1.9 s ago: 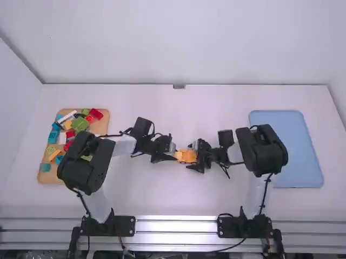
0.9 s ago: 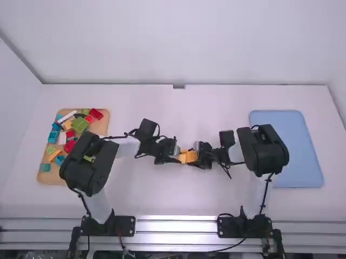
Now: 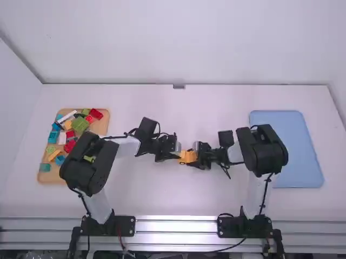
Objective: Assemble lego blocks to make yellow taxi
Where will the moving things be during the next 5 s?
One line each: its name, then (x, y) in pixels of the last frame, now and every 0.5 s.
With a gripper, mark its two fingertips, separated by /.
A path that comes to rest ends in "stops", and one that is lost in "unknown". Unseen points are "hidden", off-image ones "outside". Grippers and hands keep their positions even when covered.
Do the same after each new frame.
robot's left gripper: (180, 151)/(180, 157) (180, 152)/(180, 157) (178, 150)/(178, 155) (178, 152)/(178, 158) (178, 150)/(178, 160) (179, 144)/(179, 155) (174, 154)/(174, 154) (177, 157)/(177, 157) (181, 157)/(181, 157) (173, 153)/(173, 153) (174, 155)/(174, 155)

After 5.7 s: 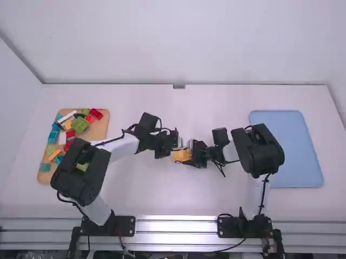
robot's left gripper: (180, 150)/(180, 150) (179, 159)/(179, 159) (177, 158)/(177, 158) (182, 155)/(182, 155) (180, 150)/(180, 150) (180, 150)/(180, 150) (168, 130)/(169, 132) (131, 112)/(152, 124) (113, 111)/(137, 115) (67, 126)/(95, 117) (33, 149)/(56, 128)
robot's right gripper: (183, 161)/(184, 150) (183, 161)/(184, 150) (183, 161)/(184, 150) (183, 161)/(184, 150) (182, 161)/(183, 150) (183, 161)/(183, 151) (182, 162)/(183, 151) (184, 165)/(187, 147) (181, 140)/(188, 119) (149, 126)/(154, 102) (122, 130)/(124, 107)

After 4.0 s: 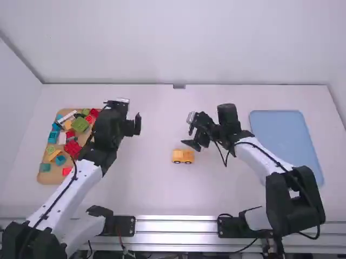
yellow lego brick: (68, 125) (68, 125) (68, 125) (68, 125) (68, 125) (68, 125) (68, 125) hidden hidden (104, 101) (126, 109)
robot's left gripper: (113, 111)/(137, 115) (67, 126)/(95, 117) (33, 149)/(56, 128) (32, 132)/(48, 115) (49, 116)/(66, 105) (50, 122)/(63, 115) (61, 128)/(71, 121) (65, 129)/(72, 125) (67, 130)/(73, 127) (65, 105)/(71, 103) (131, 113)/(135, 118)
robot's right gripper: (181, 140)/(188, 119) (149, 126)/(154, 102) (122, 130)/(124, 107) (116, 126)/(118, 103) (120, 122)/(123, 99) (122, 119)/(126, 97) (123, 120)/(128, 98) (124, 119)/(128, 97) (124, 120)/(129, 98) (137, 109)/(143, 90) (150, 123)/(147, 105)

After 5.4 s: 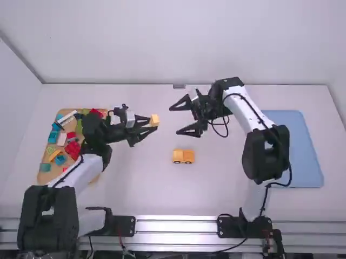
yellow lego brick: (155, 120) (158, 118) (159, 114) (159, 114) (164, 113) (167, 112) (171, 109) (174, 106) hidden hidden (206, 158)
robot's left gripper: (155, 120)/(157, 127) (158, 119)/(160, 125) (159, 115)/(160, 121) (159, 115)/(160, 121) (166, 117)/(167, 124) (168, 112)/(169, 118) (168, 112)/(169, 121) (166, 108)/(170, 128) (155, 105)/(167, 118) (153, 105)/(166, 117) (151, 105)/(165, 117)
robot's right gripper: (177, 132)/(170, 110) (168, 116)/(162, 93) (164, 109)/(165, 92) (164, 117)/(165, 95) (165, 122)/(164, 103) (165, 120)/(164, 107) (165, 115)/(165, 110) (177, 105)/(180, 101) (205, 133)/(210, 130) (203, 154)/(204, 149) (202, 156)/(204, 149)

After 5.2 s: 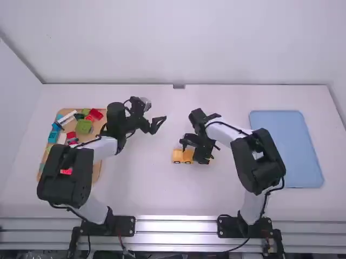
yellow lego brick: (206, 158) (206, 158) (206, 158) (206, 158) (206, 158) (206, 156) (203, 154) (198, 153) (194, 154) (191, 155) (190, 156)
robot's left gripper: (151, 106)/(165, 117) (151, 105)/(165, 117) (163, 118)/(169, 137) (171, 126)/(173, 148) (174, 129)/(176, 151) (176, 131)/(177, 153) (176, 138)/(176, 158) (180, 145)/(180, 165) (182, 147)/(182, 167) (181, 151)/(181, 163) (182, 154)/(181, 165)
robot's right gripper: (200, 162)/(205, 144) (194, 153)/(200, 133) (196, 148)/(203, 130) (198, 158)/(205, 139) (201, 164)/(209, 145) (202, 160)/(206, 152) (201, 155)/(203, 151) (195, 153)/(196, 148) (192, 156)/(193, 151) (190, 157)/(191, 152) (189, 159)/(190, 153)

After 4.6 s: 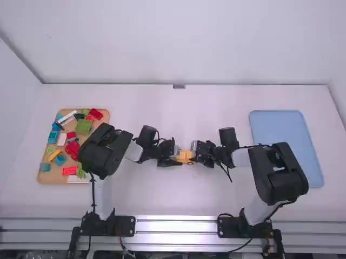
robot's right gripper: (190, 158)/(191, 152) (188, 159)/(189, 154) (188, 161)/(188, 155) (188, 160)/(189, 154) (188, 160)/(189, 154) (188, 161)/(189, 154) (188, 160)/(189, 155) (188, 163)/(189, 149) (187, 157)/(187, 157) (187, 155)/(187, 152) (194, 147)/(200, 129)

